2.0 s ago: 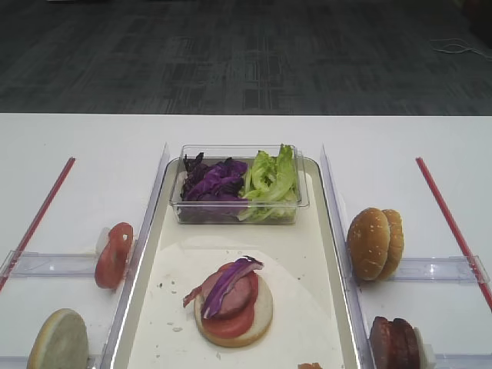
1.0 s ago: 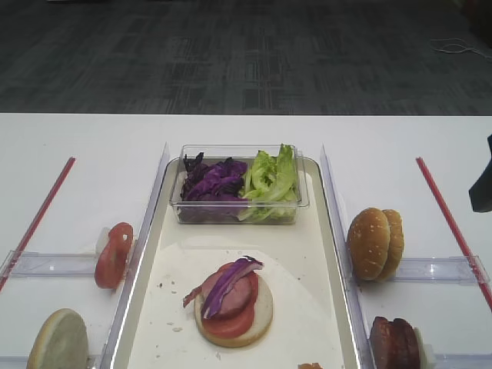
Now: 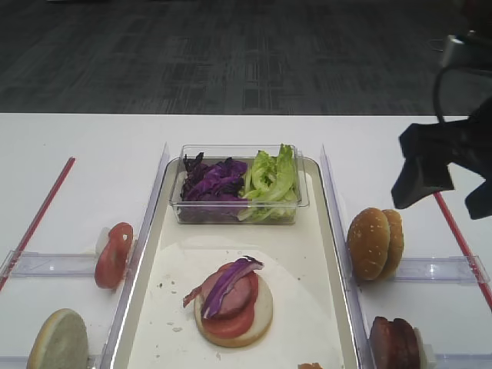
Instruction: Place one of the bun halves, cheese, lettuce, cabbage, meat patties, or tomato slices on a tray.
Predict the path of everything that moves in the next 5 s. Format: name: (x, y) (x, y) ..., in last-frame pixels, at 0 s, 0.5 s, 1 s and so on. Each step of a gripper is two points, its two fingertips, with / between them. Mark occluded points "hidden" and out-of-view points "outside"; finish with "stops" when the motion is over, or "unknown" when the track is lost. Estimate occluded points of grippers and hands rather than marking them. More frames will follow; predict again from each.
sesame bun top: (368, 244) (368, 244) (368, 244) (368, 244) (368, 244) (367, 244) (366, 244) (362, 244) stops
robot's right gripper: (402, 197)/(458, 206) (358, 204)/(411, 211) (344, 209)/(394, 217) (339, 207)/(388, 216) (331, 209)/(378, 219) (326, 216)/(369, 226) (324, 217)/(366, 228) (324, 222)/(365, 231) (335, 227)/(359, 232) (342, 230)/(354, 232) (344, 228)/(356, 230)

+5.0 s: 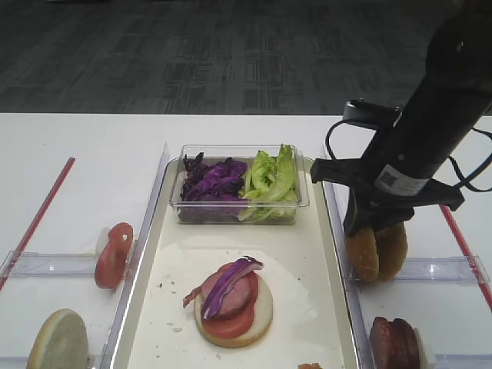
sesame bun top: (361, 245) (360, 241) (359, 241) (353, 240) (328, 237) (296, 235) (264, 233) (244, 230) (230, 239) (228, 258) (227, 268)
robot's right gripper: (345, 230)/(356, 232) (344, 224)/(355, 226) (343, 224)/(354, 227) (338, 221)/(349, 224) (311, 213)/(321, 217) (285, 201)/(294, 205) (256, 204)/(263, 211) (246, 198)/(252, 205) (232, 214)/(237, 222) (232, 237)/(237, 244) (231, 247)/(235, 253)

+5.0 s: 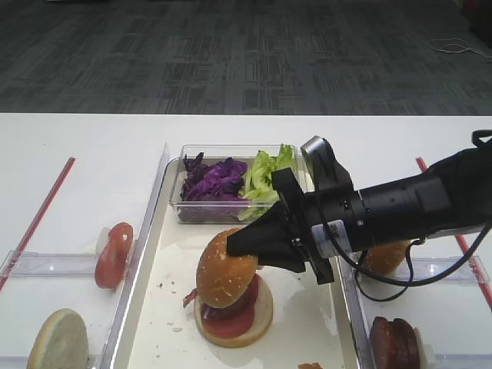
sesame bun top: (227, 268) (228, 276) (231, 281) (235, 286) (236, 289) (235, 293) (235, 296) (235, 298) stops
robot's right gripper: (231, 247)/(235, 253) (232, 254)/(237, 261) (230, 252)/(242, 270) (233, 261)/(249, 282) (233, 263)/(252, 289) (243, 269)/(265, 292) (252, 257)/(278, 276) (259, 239)/(288, 254) (280, 219)/(313, 230) (319, 186)/(355, 190) (333, 176)/(369, 178)

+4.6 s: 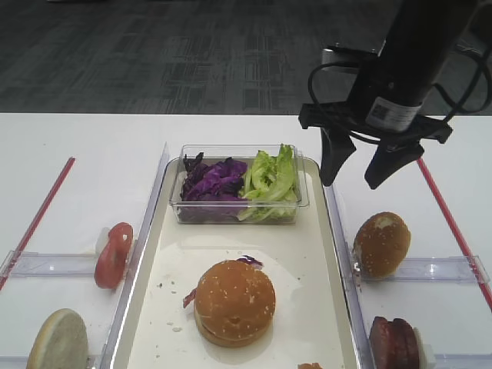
robot's right gripper: (326, 179)/(362, 182) (339, 176)/(375, 176) (387, 156)/(425, 158) (446, 130)/(485, 133) (464, 123)/outside outside outside outside stops

